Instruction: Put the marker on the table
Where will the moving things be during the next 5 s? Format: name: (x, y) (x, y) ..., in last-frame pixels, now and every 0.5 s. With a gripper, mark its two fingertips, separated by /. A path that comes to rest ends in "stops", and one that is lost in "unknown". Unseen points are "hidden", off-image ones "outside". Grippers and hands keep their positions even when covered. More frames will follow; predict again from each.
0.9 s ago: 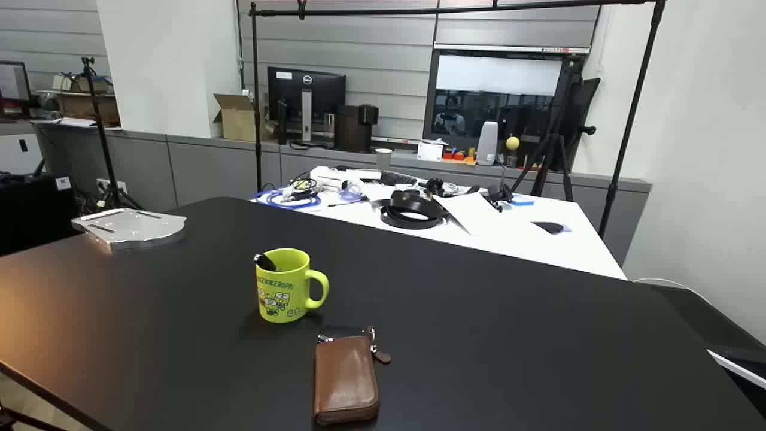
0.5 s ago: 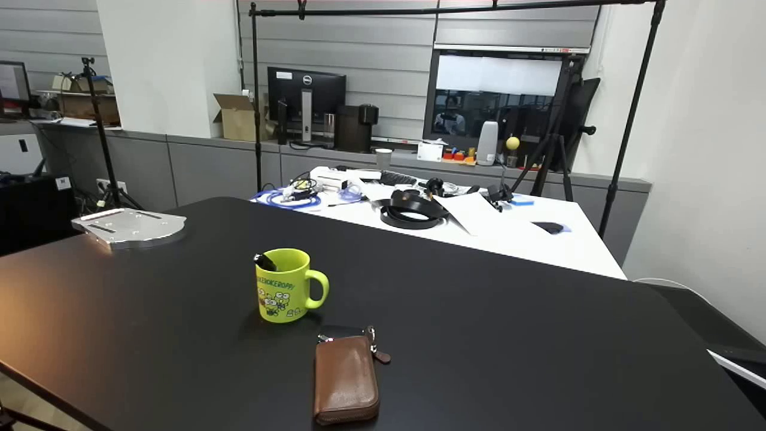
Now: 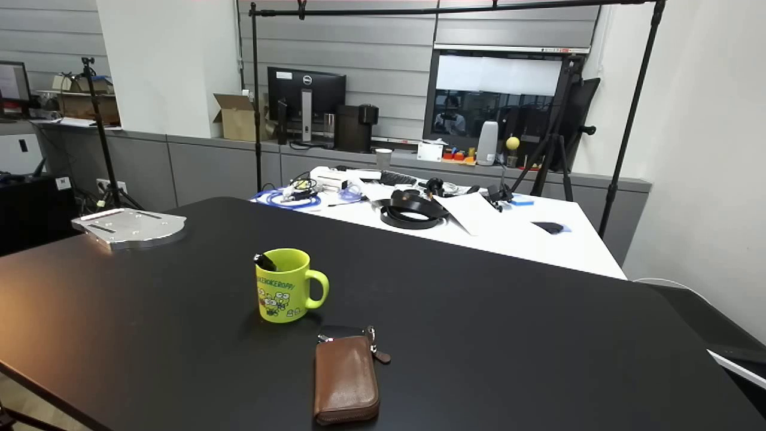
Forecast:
gripper: outside outside (345, 50)/(272, 65) (332, 71)/(261, 82) (327, 153)/(266, 166) (313, 207)/(255, 217) (307, 224)/(248, 234) (303, 236)/(244, 249) (290, 256)/(242, 268) (278, 271)/(261, 275) (269, 264)/(261, 267)

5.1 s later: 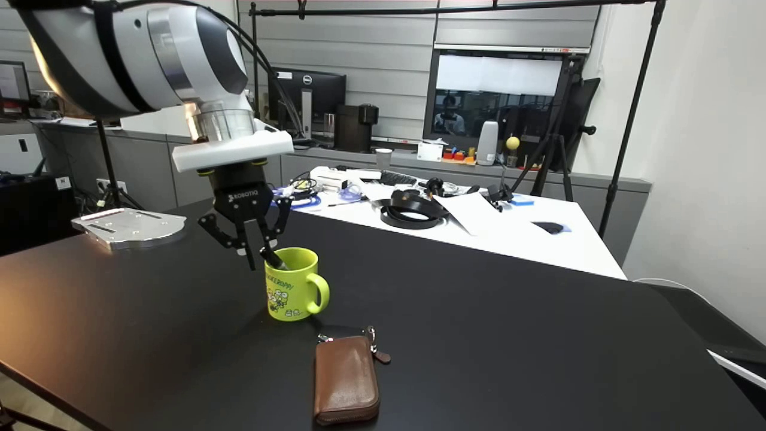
grey marker with black cap: (287, 275) (287, 275) (287, 275) (288, 273) (291, 268) (281, 246) (272, 222) (264, 199) (257, 239) (253, 266) (251, 273)
gripper: (271, 262)/(255, 267) (282, 247)/(239, 261) (287, 244)/(244, 258) (277, 252)/(262, 257) (281, 245)/(268, 250) (277, 210)/(265, 215) (262, 164)/(251, 170) (258, 160)/(246, 165) (259, 210)/(246, 215) (257, 233)/(243, 236) (263, 244)/(242, 248)

